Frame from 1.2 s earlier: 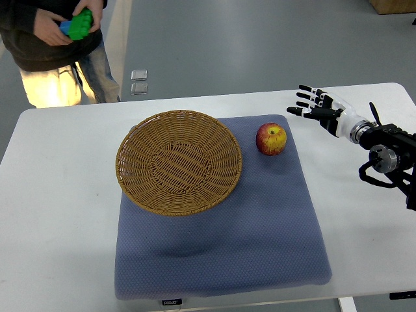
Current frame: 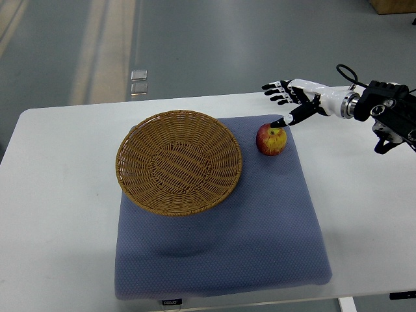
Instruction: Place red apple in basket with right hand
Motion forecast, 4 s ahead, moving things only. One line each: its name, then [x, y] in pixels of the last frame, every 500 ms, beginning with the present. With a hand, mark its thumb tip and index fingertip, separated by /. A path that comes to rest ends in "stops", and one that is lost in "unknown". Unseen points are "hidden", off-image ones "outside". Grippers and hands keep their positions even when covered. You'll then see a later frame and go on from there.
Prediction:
red apple: [271, 139] [273, 137] [274, 136] [270, 125] [210, 123] [173, 150] [165, 165] stops
white and black robot hand: [271, 125]/[263, 87] [272, 134]/[261, 102] [274, 143]/[260, 116] [269, 141]/[253, 119] [212, 141]/[190, 118] [179, 166]/[146, 142] [181, 164]/[144, 132] [213, 117]/[196, 78] [250, 83]/[259, 47]

